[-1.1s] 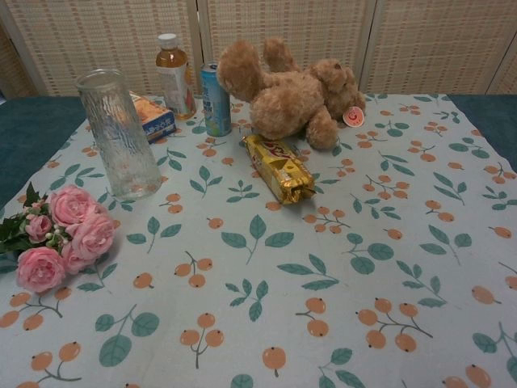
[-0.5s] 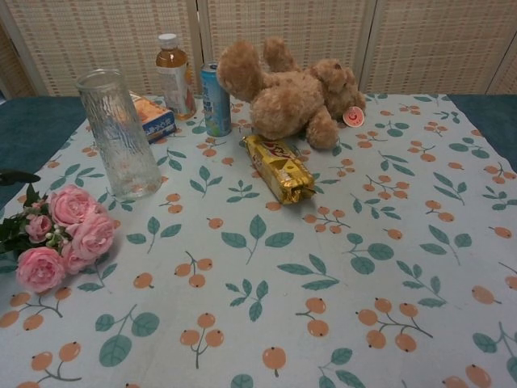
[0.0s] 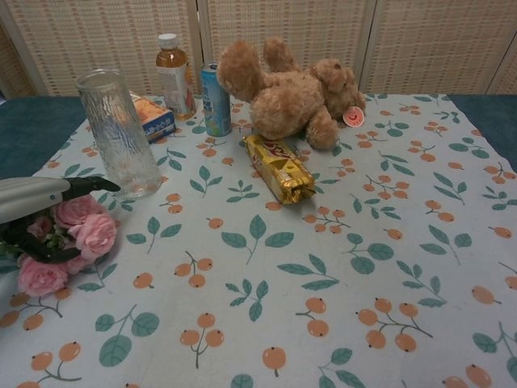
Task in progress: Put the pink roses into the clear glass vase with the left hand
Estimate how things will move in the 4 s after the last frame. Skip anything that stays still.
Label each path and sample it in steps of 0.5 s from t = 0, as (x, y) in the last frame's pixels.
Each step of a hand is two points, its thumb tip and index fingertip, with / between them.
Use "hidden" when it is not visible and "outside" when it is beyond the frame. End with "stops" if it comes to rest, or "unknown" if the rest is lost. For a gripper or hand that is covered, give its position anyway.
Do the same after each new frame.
pink rose bouquet: (57, 240) (48, 233) (30, 148) (36, 38) (80, 28) (88, 27) (72, 32) (70, 47) (63, 48)
five-fingered robot hand: (80, 252)/(120, 189) (70, 239)/(98, 202) (61, 215)/(79, 178) outside outside outside outside outside outside

